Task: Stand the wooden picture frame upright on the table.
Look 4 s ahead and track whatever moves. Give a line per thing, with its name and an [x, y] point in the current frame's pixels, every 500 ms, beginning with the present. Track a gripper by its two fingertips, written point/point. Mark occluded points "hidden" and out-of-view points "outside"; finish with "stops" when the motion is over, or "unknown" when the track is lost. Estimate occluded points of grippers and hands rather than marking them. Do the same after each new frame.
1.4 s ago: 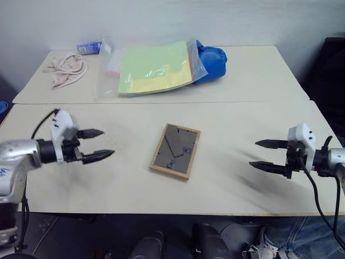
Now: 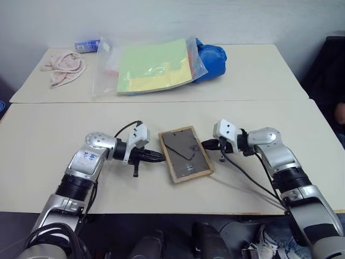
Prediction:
wooden picture frame: [185, 153] [184, 154] [177, 154] [174, 143] [174, 133] [173, 134] [173, 132] [173, 127] [174, 121]
left gripper: [165, 157]/[166, 159] [158, 166]/[156, 168] [168, 164]/[165, 167] [172, 159]/[169, 161] [174, 154]/[171, 156] [173, 154]/[170, 156] [163, 150]/[161, 155] [143, 141]/[144, 154] [122, 133]/[127, 152]
right gripper: [201, 143]/[202, 145] [206, 155]/[206, 156] [196, 165]/[197, 167] [196, 142]/[195, 150] [190, 118]/[185, 135] [205, 118]/[200, 142] [210, 114]/[208, 141] [196, 112]/[195, 131] [183, 109]/[182, 121]

